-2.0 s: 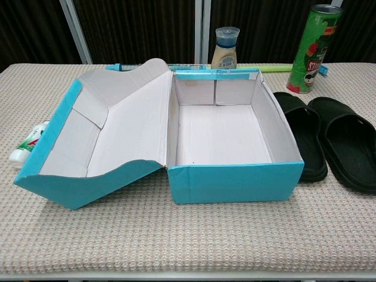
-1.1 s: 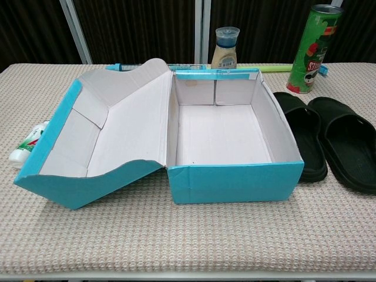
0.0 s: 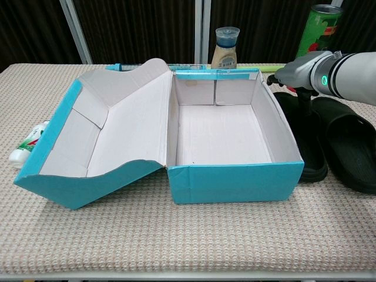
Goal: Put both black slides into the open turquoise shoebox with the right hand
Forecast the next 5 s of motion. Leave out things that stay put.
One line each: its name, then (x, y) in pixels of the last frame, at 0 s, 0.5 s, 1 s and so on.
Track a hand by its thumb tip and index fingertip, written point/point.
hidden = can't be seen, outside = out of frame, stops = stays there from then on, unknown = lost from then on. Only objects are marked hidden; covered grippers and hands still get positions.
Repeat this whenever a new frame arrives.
black slide sandal: (298, 136) (298, 136) (303, 142) (298, 120) (300, 97) (260, 99) (206, 104) (182, 109) (180, 115) (185, 122) (185, 120)
turquoise shoebox: (166, 135) (166, 135) (166, 135) (163, 135) (163, 135) (162, 135) (162, 135) (160, 135) (152, 136) (150, 142) (151, 141)
right robot hand: (306, 117)/(269, 83) (303, 115)/(272, 92) (298, 116)/(273, 99) (295, 95)/(270, 77) (305, 72)/(278, 53) (258, 65)/(226, 58) (209, 74)/(186, 60) (190, 84)/(173, 68) (188, 101)/(176, 82) (196, 108)/(178, 84) (200, 123)/(181, 66)

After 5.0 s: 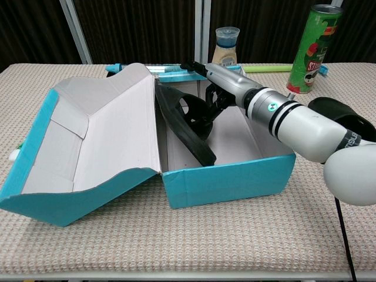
right robot hand: (200, 123)/(181, 66) (200, 105)/(184, 43) (205, 90)/(179, 98) (200, 111)/(178, 120) (209, 127)/(189, 137) (203, 128)/(176, 119) (278, 90)/(246, 36) (348, 111)/(318, 63) (365, 123)/(320, 89) (355, 125)/(313, 96) (340, 112)/(310, 96)

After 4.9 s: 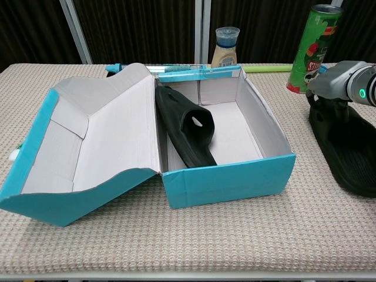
black slide sandal: (350, 146) (326, 104) (289, 70) (235, 86) (214, 104) (212, 111) (214, 114) (215, 115) (216, 115) (217, 117) (223, 125)
right robot hand: (343, 122)/(313, 106) (327, 73)/(298, 56) (301, 33)/(268, 17) (245, 54)/(220, 38) (219, 73)/(196, 58) (217, 85)/(195, 64) (216, 96)/(201, 53) (231, 99)/(211, 45) (230, 79)/(204, 53) (223, 79)/(199, 73) (229, 96)/(204, 90)

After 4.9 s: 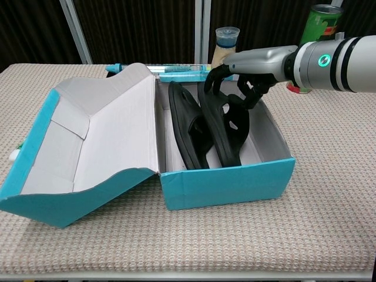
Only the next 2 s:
right robot hand: (230, 98)/(206, 92) (226, 88)/(199, 80) (232, 119)/(201, 110) (235, 118)/(204, 109) (342, 54)/(325, 8)

